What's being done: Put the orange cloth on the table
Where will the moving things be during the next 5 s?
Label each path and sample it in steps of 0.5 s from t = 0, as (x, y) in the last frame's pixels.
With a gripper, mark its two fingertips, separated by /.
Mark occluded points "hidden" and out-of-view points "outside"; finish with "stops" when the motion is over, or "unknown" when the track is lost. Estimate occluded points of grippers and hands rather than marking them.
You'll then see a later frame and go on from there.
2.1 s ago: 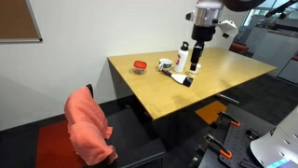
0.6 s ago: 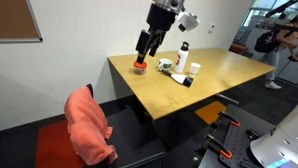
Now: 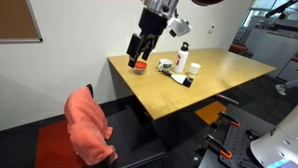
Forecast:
orange cloth: (88, 127) (88, 127) (88, 127) (88, 127) (88, 127) (88, 127) (88, 127) (88, 127) (88, 129) (87, 130) (82, 129)
gripper: (143, 59)/(131, 65) (127, 62)/(112, 68) (111, 74)/(93, 79) (94, 88)/(73, 92) (88, 94)/(67, 97) (93, 102)/(73, 105) (96, 105)/(77, 108) (88, 107)/(72, 109) (77, 110)/(72, 111) (73, 110)/(72, 110) (60, 99)/(58, 99)

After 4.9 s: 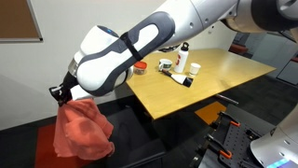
orange cloth: (82, 131) (79, 123) (104, 110) (133, 99) (158, 96) (164, 96) (166, 96) (169, 88) (172, 71) (175, 72) (175, 75)
gripper: (63, 103)/(61, 104) (73, 83)/(71, 83) (106, 64)/(105, 65) (149, 50)/(147, 50) (177, 48)/(176, 48) (191, 48)/(190, 48) (191, 50)/(190, 50) (196, 39)/(195, 39) (197, 20)/(196, 20) (203, 13)/(203, 12) (192, 30)/(191, 29)

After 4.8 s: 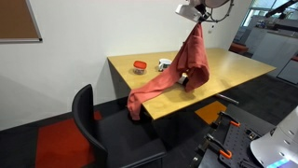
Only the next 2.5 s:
orange cloth: (177, 73) (172, 78) (166, 84) (161, 88) stops
gripper: (200, 23)/(199, 23) (180, 36)/(180, 36) (167, 51)/(166, 50) (162, 70)/(161, 70) (171, 66)/(167, 65) (178, 58)/(166, 55)

